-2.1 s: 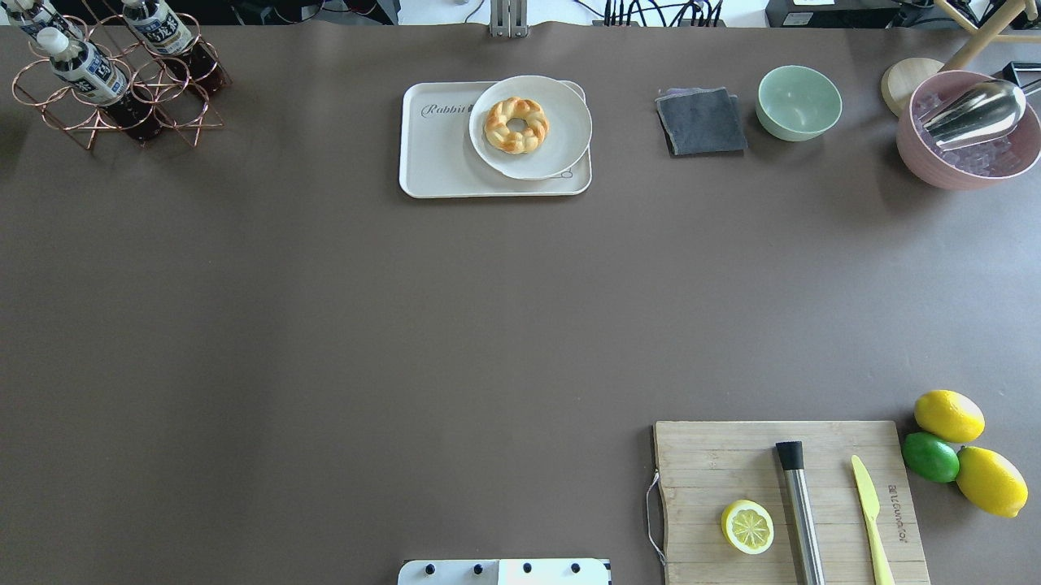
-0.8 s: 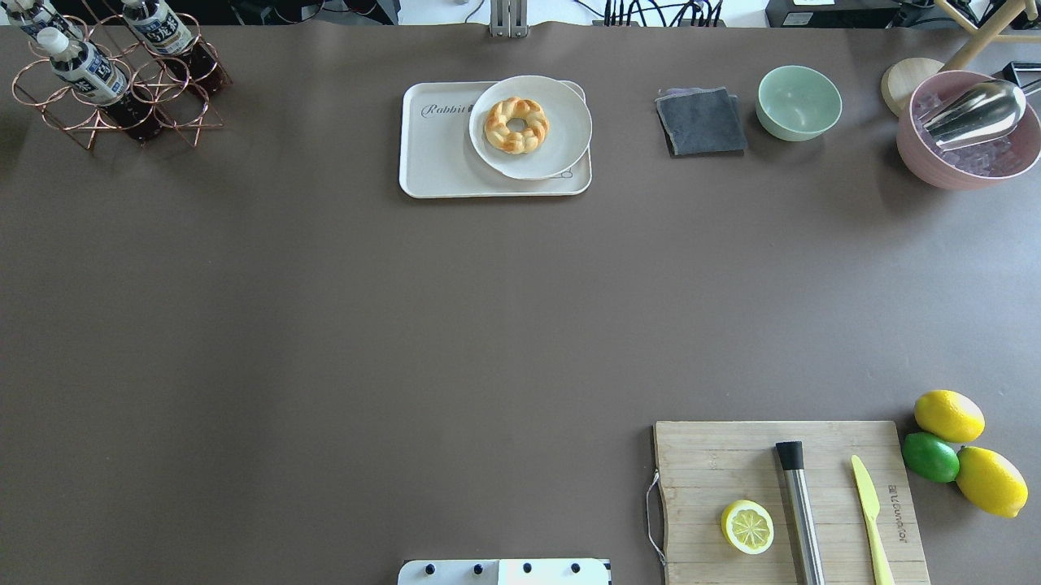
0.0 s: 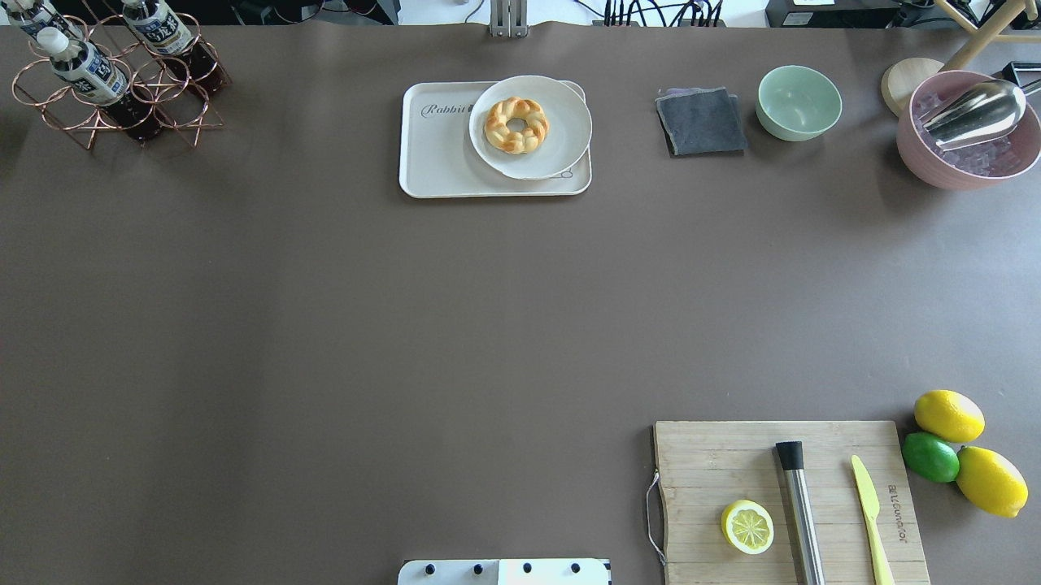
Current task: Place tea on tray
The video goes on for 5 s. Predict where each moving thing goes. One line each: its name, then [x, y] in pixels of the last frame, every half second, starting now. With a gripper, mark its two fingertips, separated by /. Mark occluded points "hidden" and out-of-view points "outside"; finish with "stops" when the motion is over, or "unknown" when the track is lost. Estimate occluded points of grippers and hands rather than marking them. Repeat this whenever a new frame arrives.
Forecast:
dark tea bottle with white cap: [104, 89] [104, 89] [104, 89] [104, 89] [104, 89] [104, 89] [100, 82] [86, 61] [44, 18] [106, 38] [282, 118]
robot's left gripper: outside outside outside outside outside/[49, 33] outside/[52, 36] [10, 34]/[38, 38] outside outside outside [233, 54]/[256, 63]
robot's right gripper: outside outside outside [960, 196]/[1007, 179] [900, 184]/[943, 163] [871, 177]/[914, 159] [868, 177]/[911, 158] [868, 177]/[911, 158] [865, 175]/[908, 155] [824, 169]/[865, 146] [761, 177]/[798, 146]

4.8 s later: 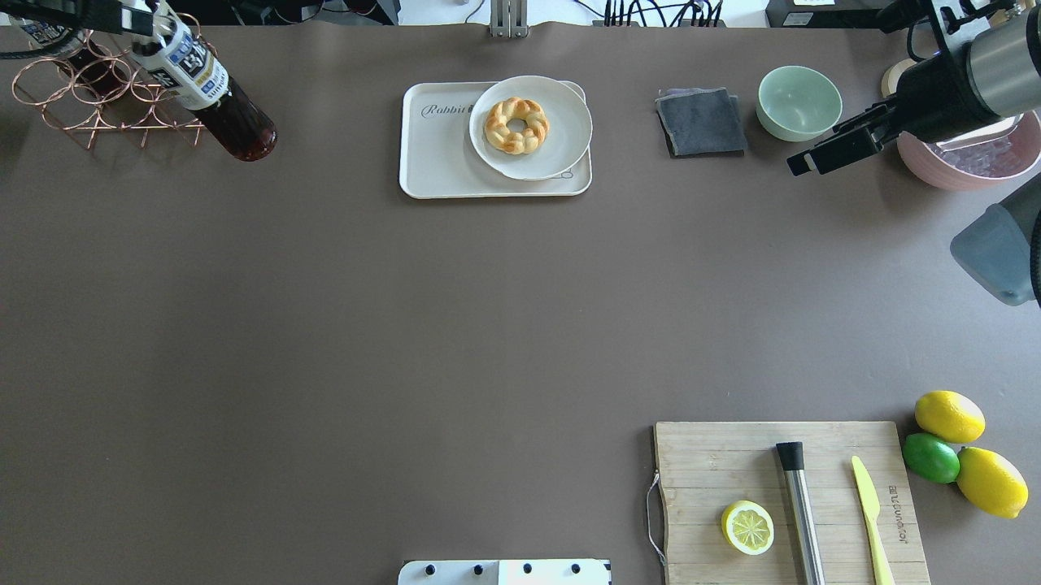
dark tea bottle with white cap: [207, 89] [359, 146] [433, 209] [468, 254] [491, 289] [493, 294] [491, 297] stops
robot's left gripper: [117, 11]/[140, 18] [316, 93]/[340, 103] [406, 162]/[429, 174] [446, 219]/[469, 231] [469, 254]/[491, 266] [468, 258]/[491, 270] [465, 257]/[492, 271] [421, 210]/[489, 238] [166, 157]/[234, 164] outside outside
robot's right gripper: [789, 169]/[827, 142] [739, 186]/[779, 153] [700, 204]/[743, 169] [661, 213]/[707, 177] [634, 225]/[681, 188] [623, 234]/[670, 196] [621, 237]/[667, 199] [611, 243]/[658, 203] [555, 264]/[604, 222] [493, 295]/[545, 248] [465, 312]/[520, 262]

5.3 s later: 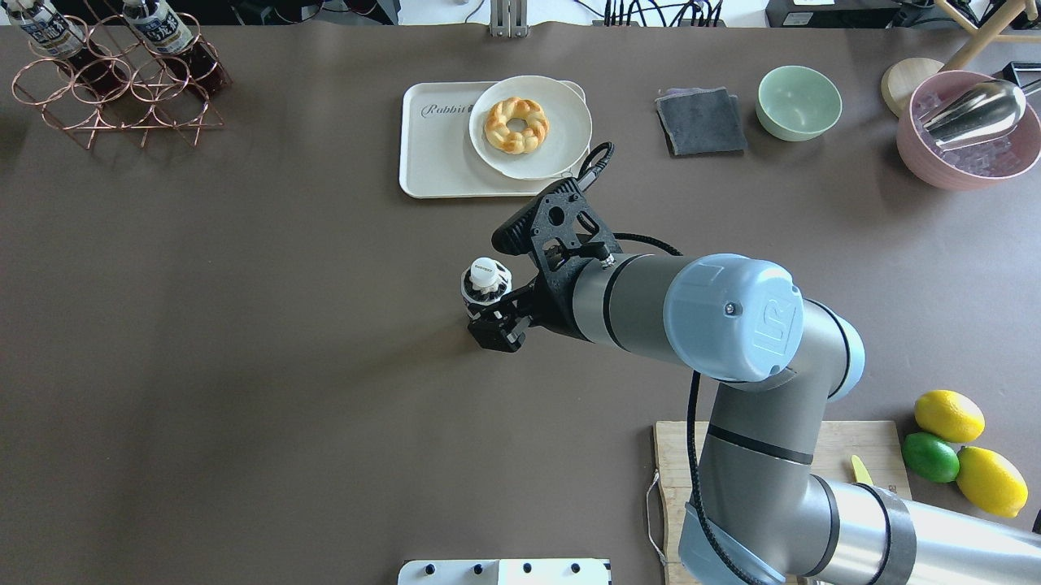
dark tea bottle with white cap: [488, 301] [490, 301] [486, 295] [480, 287] [475, 280] [452, 221] [425, 148] [415, 115] [420, 103] [433, 109] [429, 114]
robot's right gripper: [453, 300]/[509, 252] [451, 283]/[508, 237] [448, 293]/[503, 248] [451, 294]/[496, 257] [454, 270]/[475, 253] [432, 190]/[456, 175] [398, 94]/[425, 84] [367, 56]/[392, 48] [393, 61]/[416, 54] [396, 67]/[418, 60] [394, 75]/[416, 67]

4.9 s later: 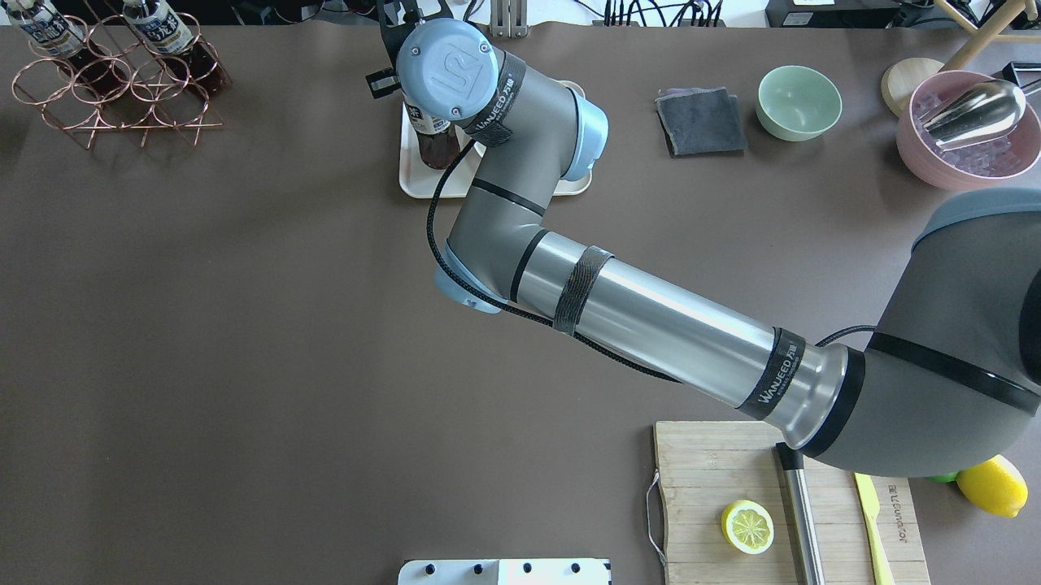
robot's right gripper: [394, 73]/[417, 66] [389, 75]/[416, 67] [362, 51]/[429, 36] [458, 20]/[527, 16] [696, 58]/[763, 65] [937, 159]/[1006, 153] outside outside outside outside outside

